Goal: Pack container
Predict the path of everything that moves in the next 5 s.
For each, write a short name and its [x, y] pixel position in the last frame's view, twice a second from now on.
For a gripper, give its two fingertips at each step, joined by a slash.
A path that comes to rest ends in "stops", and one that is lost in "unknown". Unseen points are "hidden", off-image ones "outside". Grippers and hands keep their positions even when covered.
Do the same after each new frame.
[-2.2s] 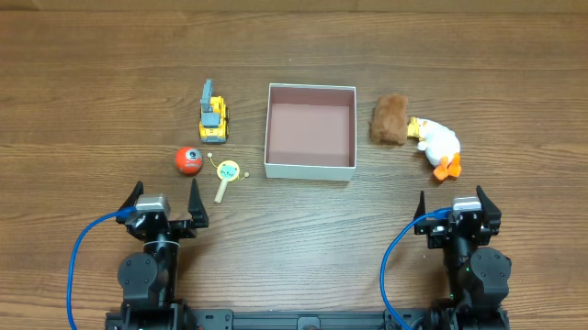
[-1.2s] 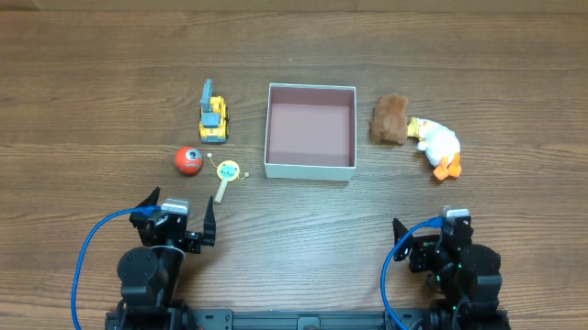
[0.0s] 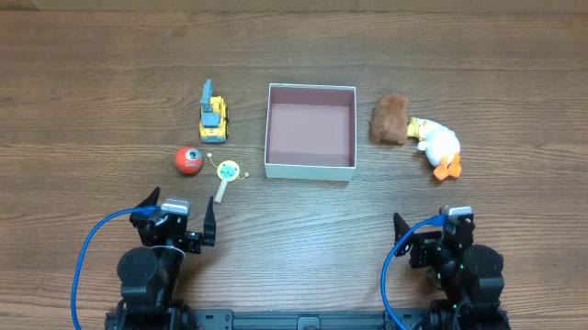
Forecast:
brown plush toy: [390, 119] [390, 119] [390, 119] [390, 119] [390, 119] [392, 109] [340, 104] [297, 119] [291, 132] stops
robot's left gripper: [161, 190]/[210, 198] [165, 189]/[214, 197] [144, 135]/[197, 138] [150, 93]/[201, 95] [148, 110]/[199, 110] stops
robot's right gripper: [396, 214]/[439, 209] [388, 199]/[432, 183] [406, 141]/[454, 141] [390, 78]/[434, 85] [376, 111]/[412, 122] [386, 127]/[393, 128] [328, 91]/[336, 92] [291, 125]/[299, 126] [277, 128]/[305, 129] [343, 75]/[387, 81] [430, 129]/[469, 147]

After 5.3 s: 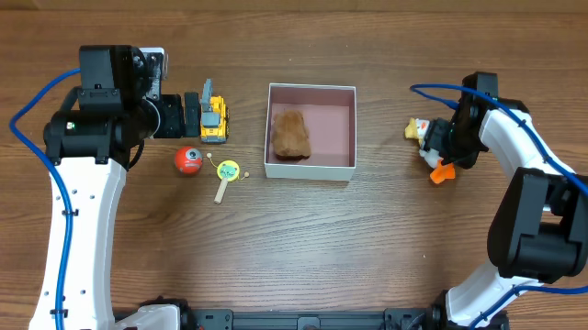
white plush duck: [434, 148] [366, 117] [321, 116] [324, 125] stops
yellow toy excavator: [213, 115] [213, 115] [213, 115] [213, 115] [213, 115] [213, 115] [213, 115] [213, 115] [264, 103] [331, 124] [329, 148]
robot's left gripper: [148, 110]/[199, 110] [148, 110]/[199, 110] [148, 110]/[199, 110] [148, 110]/[199, 110] [148, 109]/[199, 110] [152, 89]/[195, 85] [203, 117]/[236, 116] [206, 121]/[226, 120] [236, 65]/[258, 75] [322, 109]/[323, 133] [312, 119]/[318, 161]
robot's right gripper: [425, 152]/[444, 160] [380, 93]/[388, 95] [320, 127]/[328, 129] [311, 118]/[346, 120] [358, 92]/[411, 99] [462, 93]/[503, 126] [458, 93]/[500, 125] [458, 97]/[499, 128] [457, 99]/[499, 130] [455, 107]/[498, 137] [455, 107]/[498, 138]

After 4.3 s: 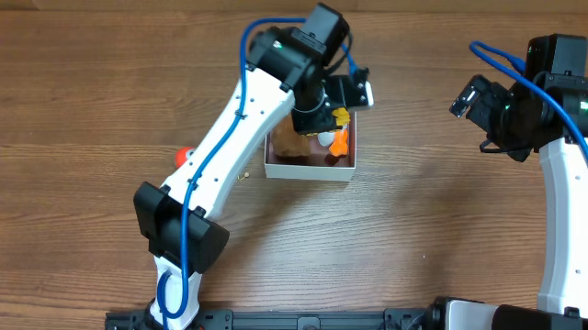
yellow toy excavator: [332, 116] [330, 140] [328, 150] [326, 151] [326, 151] [327, 152] [328, 152] [328, 152] [325, 152] [321, 153] [319, 153]
robot's left gripper: [318, 103]/[322, 127] [318, 130]/[318, 151] [291, 96]/[312, 140] [288, 98]/[308, 121] [339, 133]/[341, 136] [334, 150]/[334, 150] [330, 146]/[338, 155] [314, 96]/[336, 115] [263, 77]/[296, 96] [261, 79]/[297, 100] [253, 83]/[292, 106]
robot's right gripper: [456, 105]/[498, 136] [455, 107]/[498, 137] [455, 108]/[498, 137] [437, 127]/[463, 141] [428, 122]/[458, 139] [428, 122]/[458, 139] [428, 123]/[458, 140] [387, 158]/[405, 164] [368, 160]/[368, 160] [354, 159]/[354, 159] [358, 149]/[359, 149]

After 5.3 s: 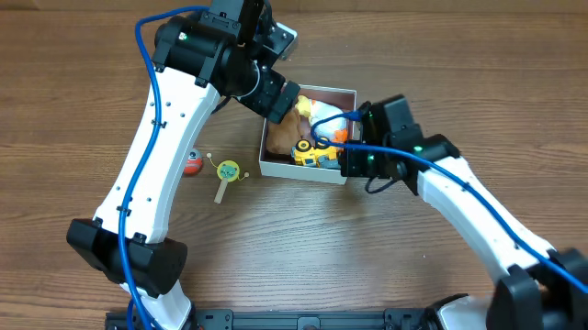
brown plush toy: [283, 130] [283, 129] [283, 129] [283, 129] [283, 129] [283, 129] [283, 129] [283, 129] [280, 132] [277, 134] [271, 136]
yellow toy excavator: [319, 153] [318, 154] [318, 154] [318, 154] [318, 154] [318, 154] [318, 154] [318, 154] [316, 155] [313, 156] [308, 159]
red toy ball: [188, 160] [188, 160] [188, 160] [188, 160] [183, 156] [186, 106] hidden [302, 133] [302, 135] [301, 137] [298, 139]
robot's left gripper: [249, 82]/[290, 106] [235, 97]/[277, 120] [160, 142]/[197, 145] [166, 165]/[207, 165] [180, 164]/[197, 165] [185, 105]/[199, 107] [274, 97]/[288, 104] [288, 130]/[315, 139] [297, 101]/[324, 111] [315, 130]/[315, 130] [302, 119]/[323, 127]
robot's right gripper: [340, 161]/[340, 161] [344, 142]/[355, 143] [431, 117]/[475, 138] [430, 124]/[474, 145] [430, 127]/[473, 148] [431, 131]/[472, 151] [431, 134]/[472, 153] [431, 138]/[471, 157] stops

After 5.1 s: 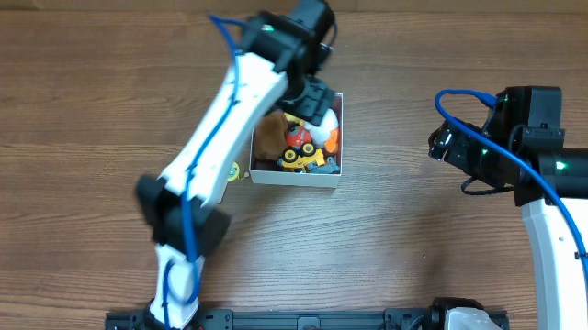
small wooden rattle drum: [226, 177] [226, 177] [226, 177] [223, 177] [219, 156] [287, 120] [308, 133] stops
robot's left gripper: [278, 101]/[317, 117] [167, 137]/[220, 142] [200, 183]/[224, 186] [209, 183]/[227, 187] [216, 180]/[218, 180] [283, 115]/[286, 117] [266, 104]/[291, 117] [123, 113]/[199, 124] [126, 110]/[201, 120] stops
robot's right gripper: [431, 139]/[471, 158] [431, 143]/[471, 162] [430, 143]/[471, 163] [430, 143]/[471, 163] [430, 144]/[471, 164] [430, 145]/[471, 165] [426, 127]/[472, 142] [480, 179]/[549, 167] [469, 192]/[535, 182] [488, 168]/[559, 170] [428, 194]/[479, 195]

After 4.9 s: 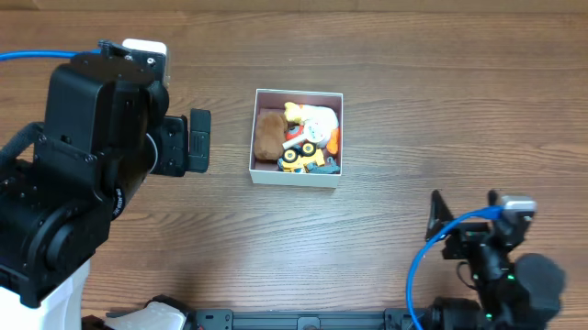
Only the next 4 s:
robot's left gripper: [126, 111]/[201, 120] [126, 111]/[201, 119] [126, 111]/[201, 119] [108, 104]/[183, 105] [96, 134]/[155, 120] [131, 202]/[179, 189] [140, 212]/[184, 198] stops
robot's right gripper: [434, 191]/[487, 192] [417, 198]/[464, 200] [412, 207]/[457, 209] stops

